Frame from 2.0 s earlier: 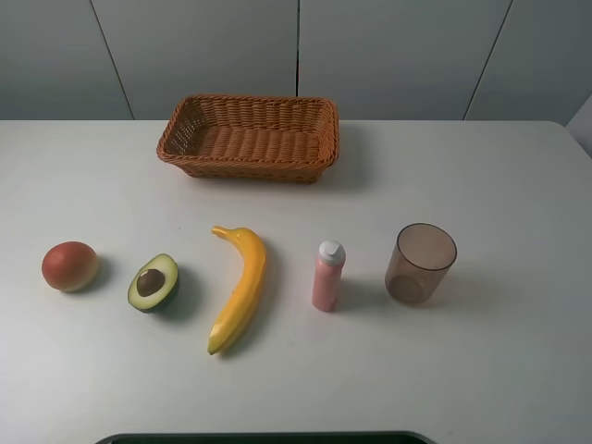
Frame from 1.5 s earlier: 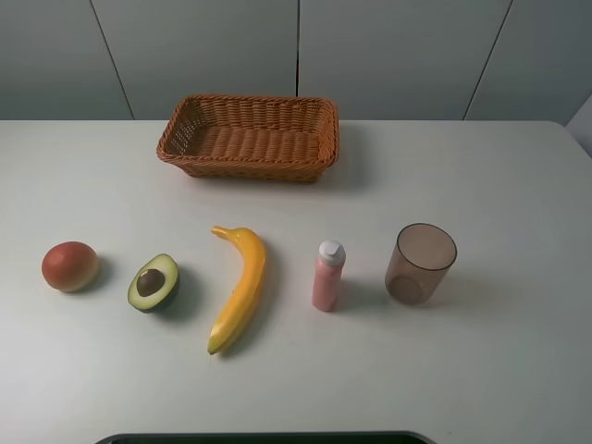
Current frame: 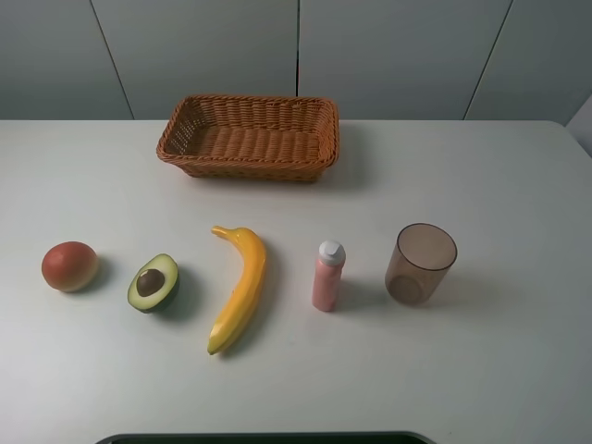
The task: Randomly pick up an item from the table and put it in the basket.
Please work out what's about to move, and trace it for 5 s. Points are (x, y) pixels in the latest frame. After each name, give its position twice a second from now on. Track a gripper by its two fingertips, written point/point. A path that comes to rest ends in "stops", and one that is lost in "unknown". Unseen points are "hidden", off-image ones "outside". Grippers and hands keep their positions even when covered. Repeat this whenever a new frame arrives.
yellow banana: (244, 286) (244, 286) (244, 286) (244, 286) (244, 286) (244, 286) (244, 286) (244, 286) (243, 290) (245, 272) (267, 121)
black robot gripper: outside (359, 35)/(438, 19) (220, 165)/(303, 143) (219, 207)/(298, 184) (217, 249)/(292, 226) (216, 291)/(287, 267) (214, 297)/(282, 273) (220, 298)/(275, 279) (235, 294)/(264, 283) (239, 275)/(266, 265) (262, 127)/(294, 117)

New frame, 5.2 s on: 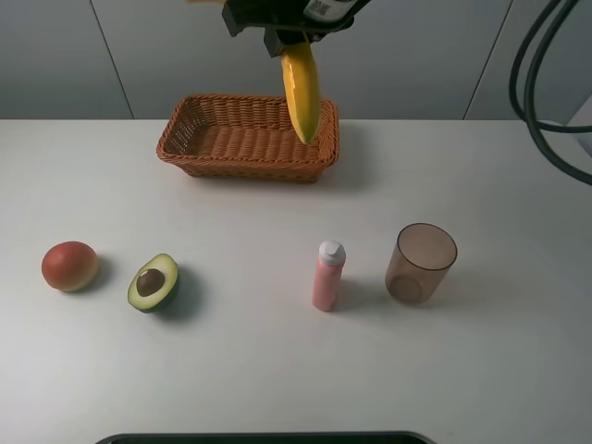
yellow banana: (278, 48) (256, 71) (238, 94) (237, 111) (247, 130) (243, 143) stops
black robot gripper: (273, 56)/(308, 45) (249, 95)/(267, 73) (229, 127)/(231, 97) (229, 130)/(227, 103) (233, 133)/(221, 108) (272, 57)/(255, 46) outside outside outside outside outside

